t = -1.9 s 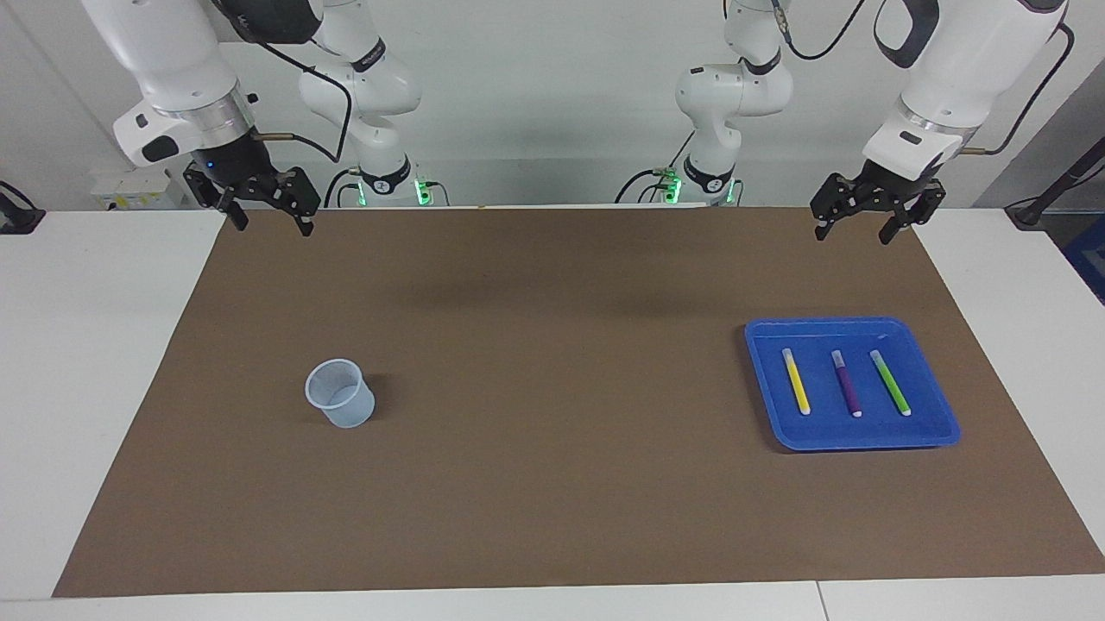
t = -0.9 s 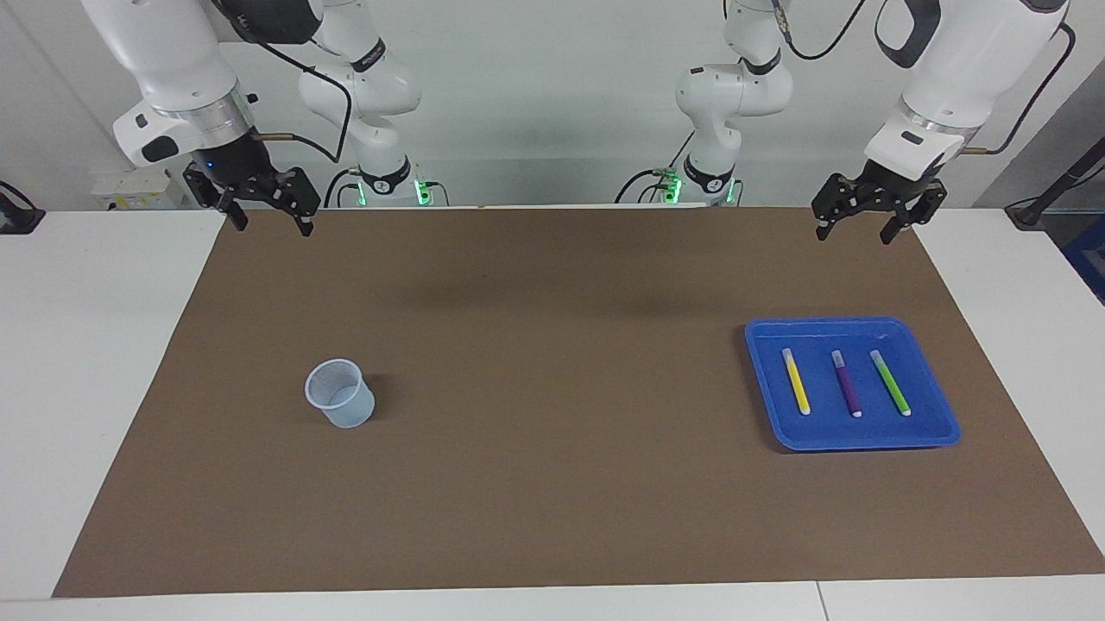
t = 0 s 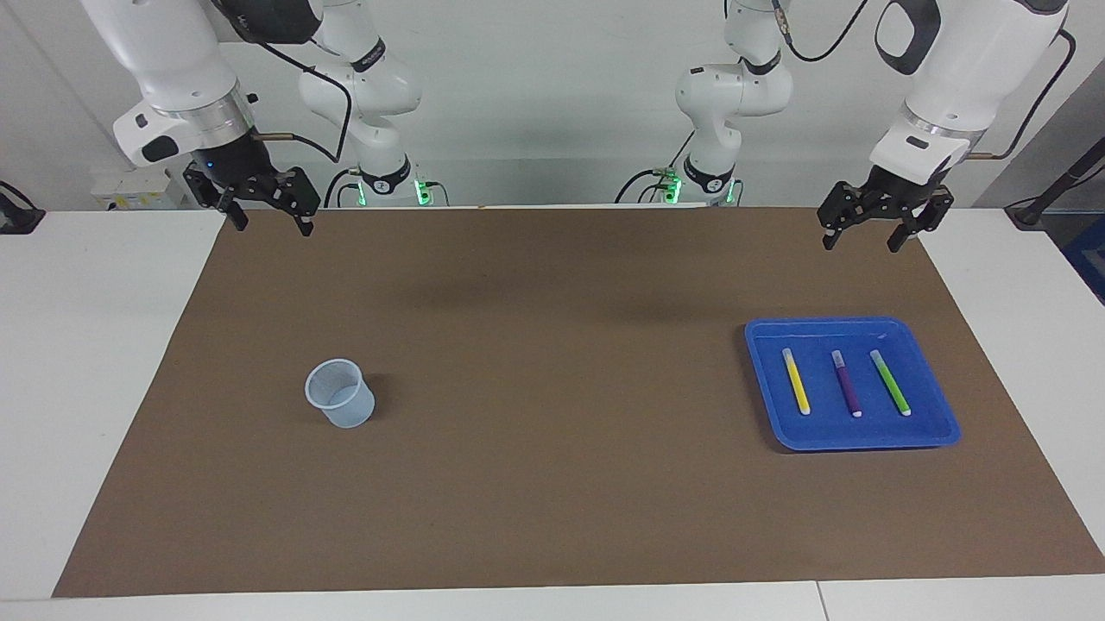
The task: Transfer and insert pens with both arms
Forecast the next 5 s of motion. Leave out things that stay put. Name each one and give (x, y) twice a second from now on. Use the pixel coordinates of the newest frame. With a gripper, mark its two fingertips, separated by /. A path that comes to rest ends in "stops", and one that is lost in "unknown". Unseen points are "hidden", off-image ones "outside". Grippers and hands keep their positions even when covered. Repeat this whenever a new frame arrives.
robot's left gripper: (832, 246)/(892, 247) (825, 310)/(883, 310) (826, 363)/(882, 362) (797, 367)/(847, 368) (777, 367)/(825, 370) (767, 366)/(813, 370) (773, 367)/(805, 370) (785, 369)/(795, 370) stops

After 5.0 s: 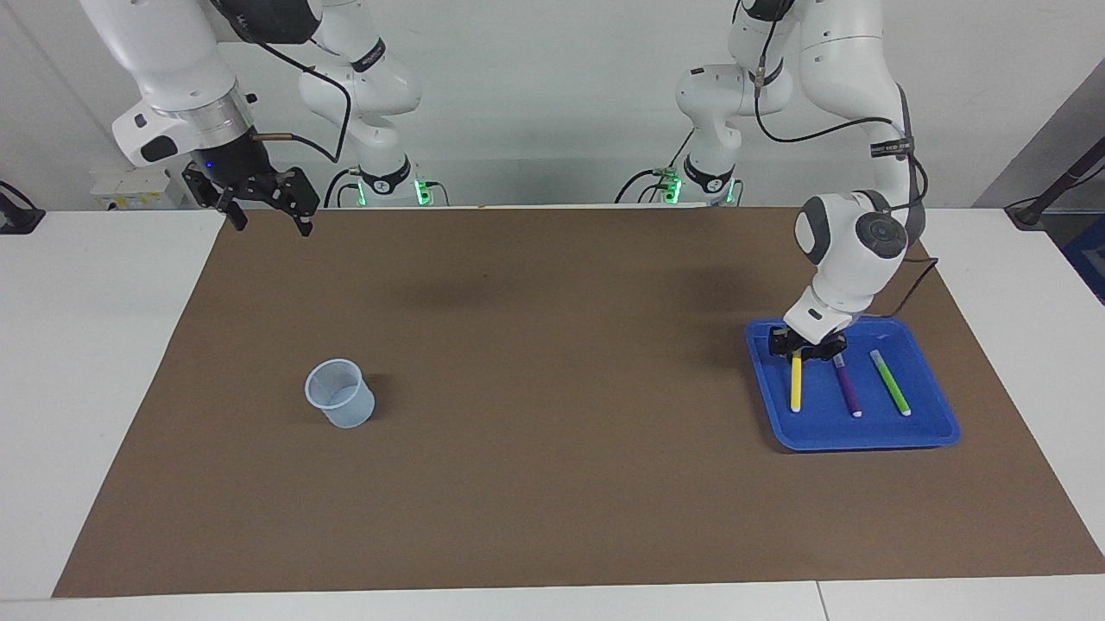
yellow pen: (796, 379) (792, 381) (791, 381) (792, 381) (791, 381) (790, 381) (789, 381) (791, 375) (800, 349) (728, 320) (622, 285)
robot's left gripper: (790, 365)/(794, 365) (785, 364)/(798, 365) (781, 364)/(784, 364) (772, 363)/(801, 364) (774, 365)/(802, 366) (776, 370)/(801, 370) (783, 372)/(791, 372) (784, 369)/(793, 369) (795, 336)/(804, 336) (727, 305)/(735, 304) (611, 269)/(619, 269)
robot's right gripper: (244, 225)/(305, 231) (244, 225)/(305, 231) (244, 225)/(305, 231) (244, 225)/(305, 231) (244, 225)/(305, 231) (244, 225)/(305, 231) (244, 225)/(305, 231) (238, 225)/(299, 231) (234, 225)/(296, 232) (295, 262)/(348, 262) (455, 343)/(497, 344)

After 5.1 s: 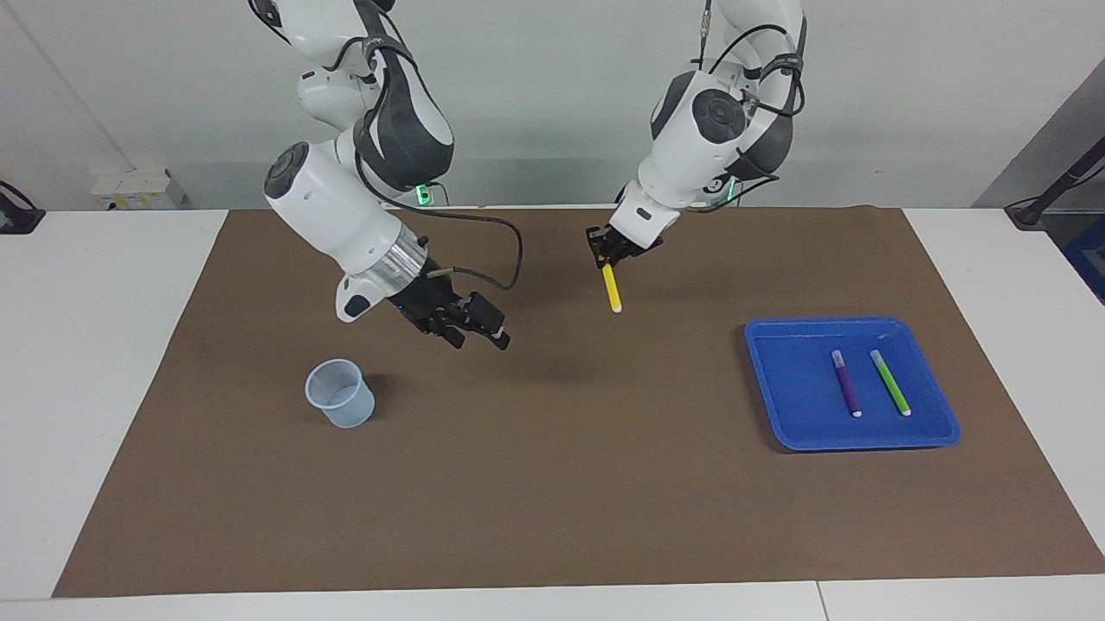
yellow pen: (610, 281) (542, 276) (532, 281) (528, 285) (523, 288) (519, 290) (479, 322) (377, 364) (292, 377) (304, 376) (316, 375)
robot's left gripper: (600, 267)/(608, 266) (525, 265)/(533, 265) (518, 267)/(525, 268) (514, 269)/(522, 269) (511, 270)/(519, 271) (500, 260)/(531, 261) (565, 228)/(610, 229) (671, 258)/(719, 255) (785, 277)/(839, 276) (828, 330)/(880, 331) (815, 367)/(865, 371)
robot's right gripper: (463, 344)/(505, 344) (512, 308)/(558, 303) (511, 310)/(552, 294) (523, 307)/(552, 294) (530, 305)/(540, 300) (528, 306)/(538, 301) (504, 341)/(513, 335) (389, 389)/(398, 380) (319, 400)/(329, 391) (339, 400)/(349, 392) (341, 395)/(350, 387)

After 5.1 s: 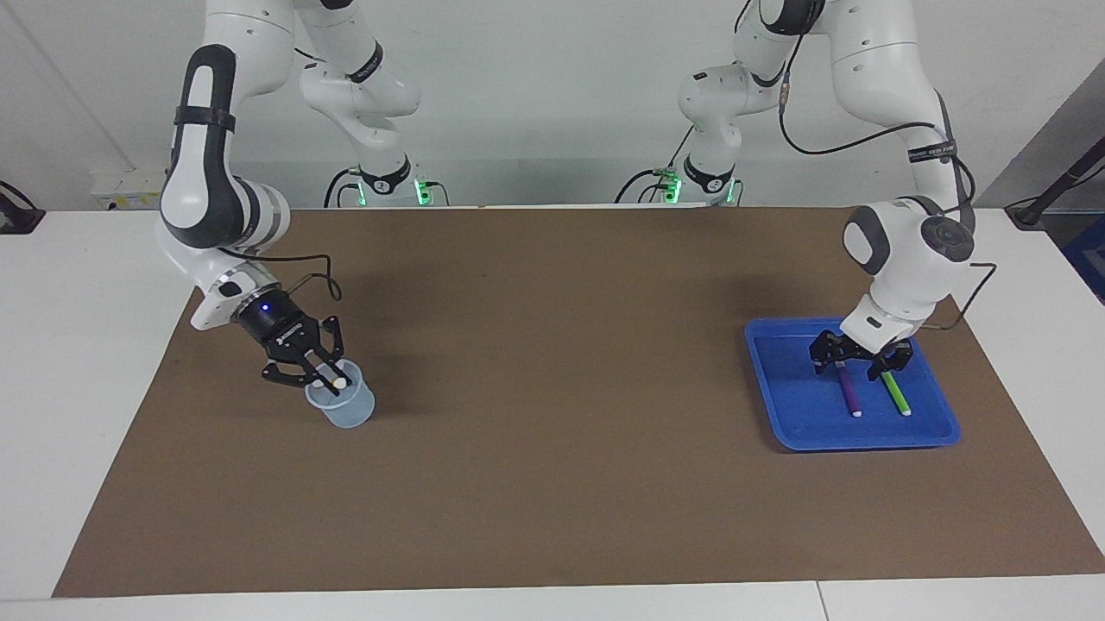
yellow pen: (319, 374) (327, 381) (340, 397) stops
purple pen: (846, 383) (846, 383) (846, 383) (845, 383) (838, 383) (835, 381) (751, 349) (641, 311) (561, 263) (524, 246) (517, 250)
robot's left gripper: (821, 372)/(870, 377) (820, 370)/(868, 377) (819, 370)/(865, 376) (824, 369)/(857, 374) (831, 371)/(844, 372) (830, 369)/(839, 370) (752, 331)/(761, 331) (625, 294)/(633, 293) (541, 245)/(549, 245) (507, 226)/(516, 226) (500, 233)/(508, 233)
robot's right gripper: (342, 394)/(352, 386) (334, 396)/(355, 379) (311, 407)/(359, 369) (293, 391)/(349, 359) (285, 363)/(345, 339) (332, 330)/(388, 317) (340, 310)/(394, 302) (429, 284)/(483, 272) (480, 293)/(528, 280) (498, 278)/(542, 263) (502, 262)/(534, 249)

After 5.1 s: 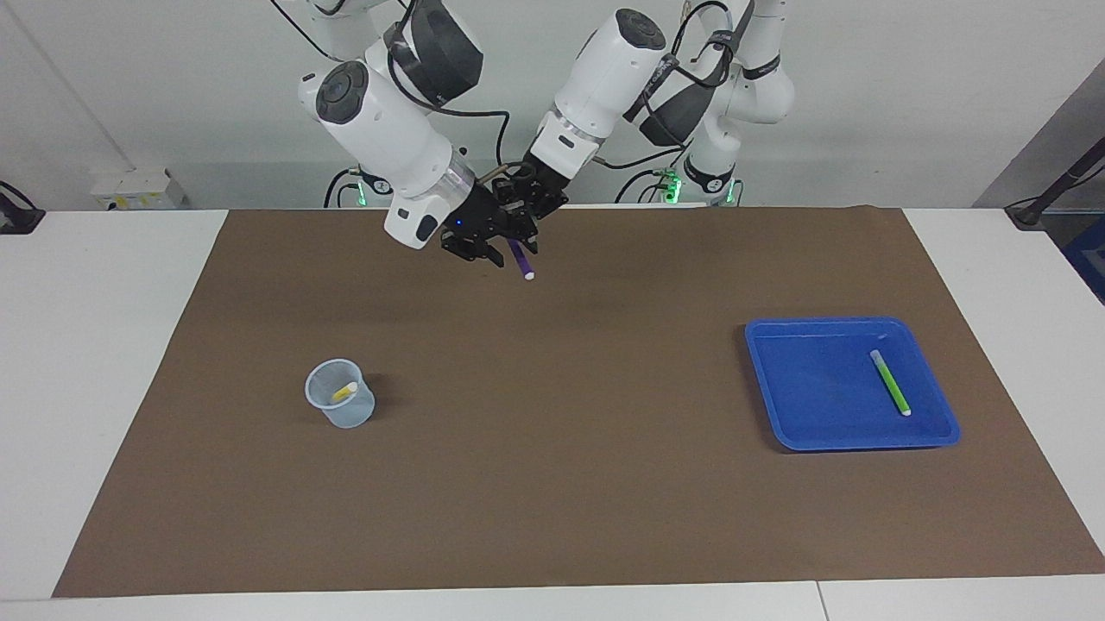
purple pen: (516, 250) (516, 250) (513, 253) (508, 257) (477, 278) (370, 325) (318, 362) (324, 383) (321, 387) (329, 396) (333, 402)
robot's left gripper: (499, 233)/(507, 233) (496, 232)/(504, 233) (496, 232)/(504, 232) (496, 227)/(528, 226) (547, 213)/(592, 211) (644, 239)/(689, 236) (786, 264)/(838, 262) (859, 310)/(914, 307) (870, 346)/(920, 344) (859, 362)/(906, 359) (862, 368)/(905, 365)
robot's right gripper: (503, 262)/(534, 250) (511, 268)/(530, 260) (514, 267)/(525, 263) (514, 268)/(523, 264) (493, 296)/(502, 291) (375, 358)/(384, 351) (328, 385)/(338, 377) (336, 407)/(345, 399) (336, 408)/(345, 401) (316, 416)/(356, 383) (296, 397)/(349, 360)

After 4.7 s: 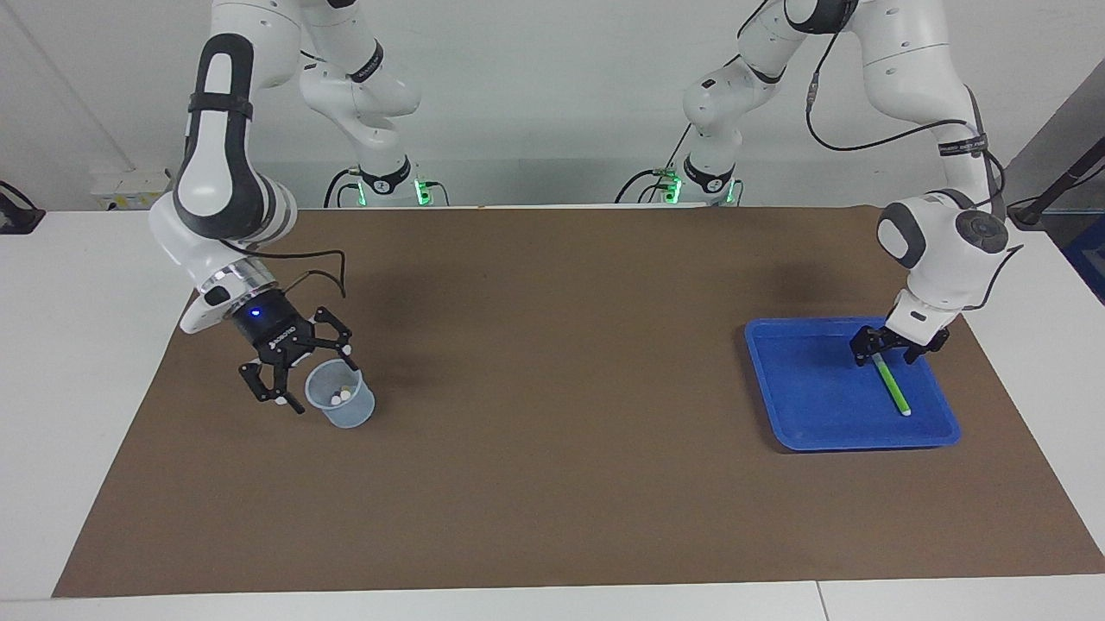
green pen: (891, 383) (891, 383) (891, 383) (891, 383) (891, 383) (892, 383) (891, 382) (878, 378) (796, 341) (650, 286) (551, 253)
robot's left gripper: (863, 364)/(908, 361) (862, 369)/(904, 366) (868, 370)/(897, 368) (869, 367)/(904, 366) (872, 368)/(898, 367) (875, 368)/(894, 367) (881, 366)/(890, 366) (872, 360)/(881, 360) (792, 316)/(800, 317) (627, 265)/(635, 264) (524, 222)/(532, 222)
robot's right gripper: (307, 411)/(357, 372) (277, 380)/(335, 347) (286, 319)/(350, 302) (387, 281)/(445, 273) (388, 286)/(446, 279) (389, 287)/(446, 279) (389, 287)/(447, 279) (391, 286)/(448, 279) (435, 277)/(484, 270) (498, 280)/(546, 265) (518, 305)/(563, 281)

